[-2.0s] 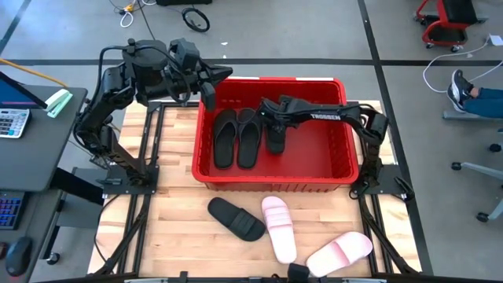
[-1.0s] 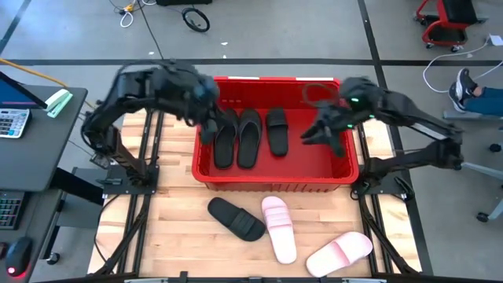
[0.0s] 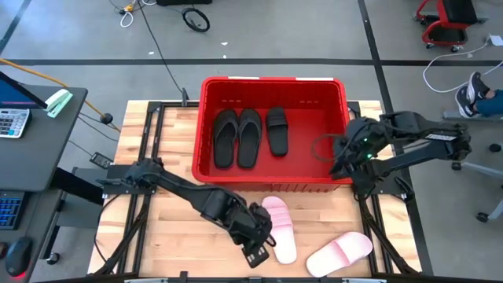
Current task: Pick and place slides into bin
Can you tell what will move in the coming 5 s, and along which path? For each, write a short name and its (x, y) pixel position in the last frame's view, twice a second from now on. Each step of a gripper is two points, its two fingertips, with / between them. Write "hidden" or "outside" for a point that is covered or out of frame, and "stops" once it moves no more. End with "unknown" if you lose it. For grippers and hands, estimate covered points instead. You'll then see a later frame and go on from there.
left gripper: (242, 233)/(255, 220) (240, 230)/(253, 217) (239, 227)/(251, 214) (238, 224)/(249, 211) (234, 221)/(243, 209) (232, 216)/(241, 203) (229, 199)/(233, 187) (189, 155)/(189, 149) (211, 185)/(211, 182) (224, 211)/(223, 206) (232, 227)/(229, 216)
right gripper: (332, 178)/(329, 171) (334, 192)/(331, 185) (333, 177)/(330, 169) (331, 162)/(329, 154) stops

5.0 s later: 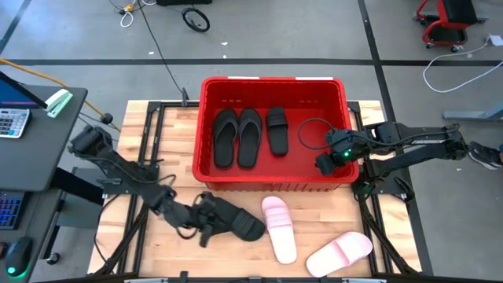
black slide sandal: (237, 219) (237, 219) (237, 219) (237, 219) (237, 220) (238, 225) (242, 217) (257, 158) (274, 131) (293, 124) (302, 121)
left gripper: (232, 227)/(229, 216) (235, 227)/(235, 216) (237, 227)/(237, 217) (232, 231)/(228, 220) (231, 234)/(223, 223) (240, 234)/(236, 225) (250, 223)/(249, 214) (263, 163)/(261, 157) (278, 135)/(275, 130) (294, 128)/(290, 124) (302, 125)/(298, 121)
right gripper: (331, 159)/(329, 151) (331, 159)/(329, 151) (331, 159)/(329, 151) (331, 159)/(329, 151) (331, 159)/(329, 151) (331, 159)/(329, 151) (332, 156)/(331, 148) (335, 144)/(337, 132) (338, 136)/(341, 123) (342, 131)/(344, 117) (343, 128)/(346, 114)

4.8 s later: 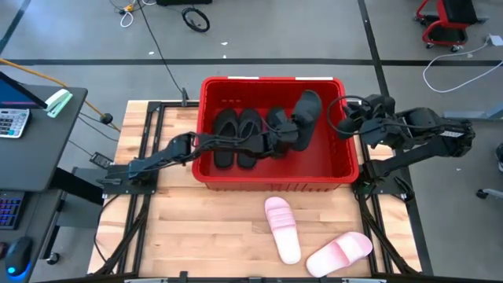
black slide sandal: (305, 120) (298, 122) (294, 124) (299, 128) (301, 129) (301, 128) (303, 132) stops
left gripper: (303, 124)/(299, 120) (301, 125)/(297, 121) (300, 126)/(295, 122) (304, 126)/(299, 122) (306, 125)/(301, 121) (309, 123)/(305, 117) (313, 123)/(308, 113) (315, 103)/(315, 92) (321, 90)/(325, 83) (289, 92)/(290, 83) (257, 94)/(254, 84)
right gripper: (343, 128)/(346, 114) (343, 128)/(346, 114) (343, 128)/(346, 114) (343, 128)/(346, 114) (343, 129)/(346, 114) (344, 132)/(346, 117) (345, 134)/(346, 119) (346, 137)/(346, 123) (345, 139)/(346, 127) (327, 145)/(327, 136) (298, 136)/(297, 125)

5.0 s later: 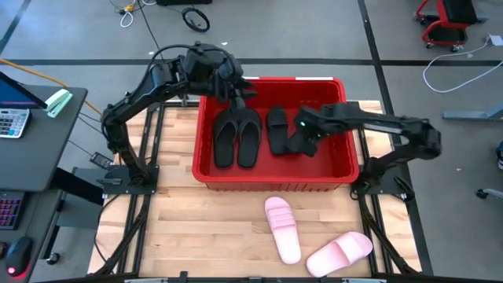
left gripper: (257, 94)/(254, 84) (259, 94)/(255, 84) (259, 94)/(255, 84) (260, 94)/(256, 84) (260, 94)/(256, 84) (260, 94)/(256, 84) (260, 94)/(256, 84) (260, 94)/(256, 84) (260, 94)/(256, 84) (266, 104)/(265, 94) (272, 155)/(272, 144)
right gripper: (298, 136)/(297, 125) (293, 128)/(290, 116) (296, 123)/(291, 113) (297, 130)/(291, 119) (301, 134)/(294, 123) (301, 134)/(295, 123) (292, 130)/(292, 120) (295, 131)/(294, 120) (298, 132)/(297, 120) (297, 130)/(297, 118) (319, 171)/(316, 159)

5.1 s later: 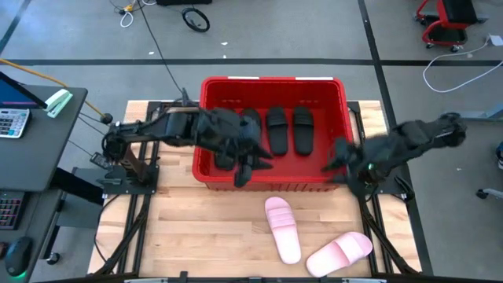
pink slide sandal: (283, 230) (283, 230) (283, 230) (283, 229) (283, 229) (283, 229) (304, 194) (324, 160) (319, 154) (306, 154) (294, 155)
left gripper: (273, 167)/(273, 156) (283, 188)/(283, 179) (290, 184)/(290, 173) (296, 182)/(296, 168) (296, 182)/(296, 169) (296, 182)/(296, 170) (295, 172)/(295, 161) (295, 162)/(295, 152) (289, 138)/(289, 128) (283, 110)/(282, 101) (276, 82)/(274, 74)
right gripper: (325, 182)/(321, 169) (307, 222)/(305, 208) (298, 232)/(294, 218) (290, 239)/(286, 227) (285, 234)/(283, 225) (281, 229)/(281, 222) (301, 193)/(301, 187) (322, 157)/(321, 152) (315, 150)/(314, 145) (302, 150)/(301, 145) (288, 150)/(288, 145)

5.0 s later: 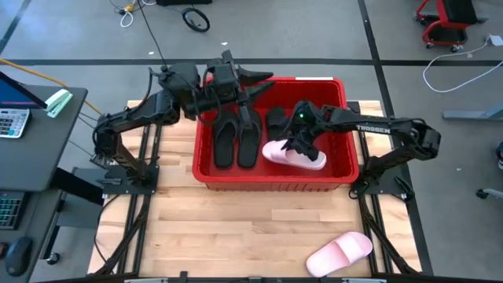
pink slide sandal: (294, 155) (293, 150) (287, 146) stops
left gripper: (276, 82)/(274, 74) (275, 80)/(274, 73) (275, 82)/(273, 75) (274, 93)/(273, 87) (280, 128)/(280, 119) (304, 192)/(305, 181) (319, 235)/(321, 223) (319, 246)/(321, 233) (314, 246)/(315, 232) (308, 230)/(307, 216) (307, 211)/(304, 196)
right gripper: (288, 150)/(288, 145) (288, 147)/(288, 141) (289, 147)/(290, 135) (297, 149)/(300, 135) (314, 156)/(313, 144) (346, 159)/(342, 148) (355, 162)/(350, 150) (325, 168)/(320, 156) (328, 211)/(323, 199) (345, 258)/(341, 244) (345, 266)/(344, 251)

